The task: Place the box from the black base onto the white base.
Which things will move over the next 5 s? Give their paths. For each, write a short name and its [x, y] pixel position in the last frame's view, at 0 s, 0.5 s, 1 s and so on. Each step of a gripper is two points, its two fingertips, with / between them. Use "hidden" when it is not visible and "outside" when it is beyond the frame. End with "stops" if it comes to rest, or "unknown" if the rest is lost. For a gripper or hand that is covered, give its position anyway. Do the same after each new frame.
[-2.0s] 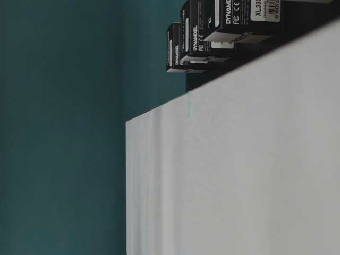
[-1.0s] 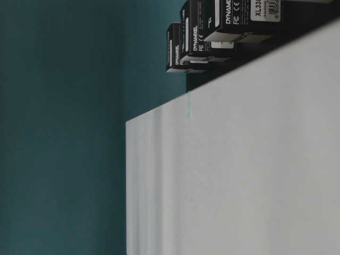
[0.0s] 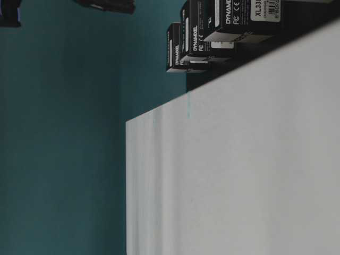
small black Dynamixel box: [188, 48] [188, 48] [188, 48] [188, 48] [188, 49] [188, 49] [184, 49] [152, 54] [102, 77] [86, 117] [98, 140]
black robot gripper: [134, 1]/[133, 10] [146, 6]/[143, 20] [163, 11]/[157, 24] [180, 20]/[170, 32] [198, 31]/[183, 42] [204, 41]/[189, 47] [198, 43]/[189, 46] [168, 49]/[162, 50] [118, 73]/[114, 75] [103, 113]/[99, 114] [115, 137]/[111, 136]

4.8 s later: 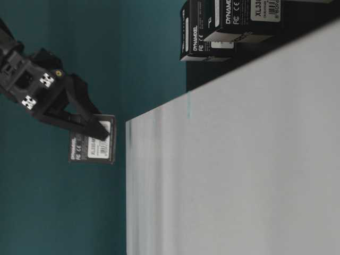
small black Dynamixel box: [92, 139] [106, 142] [109, 144] stops
black robot gripper: [109, 135]/[105, 134] [122, 139]/[118, 138] [126, 140]/[122, 139] [128, 144]/[120, 140] [108, 132]/[106, 125] [96, 96]/[93, 94] [83, 56]/[84, 55] outside outside outside outside

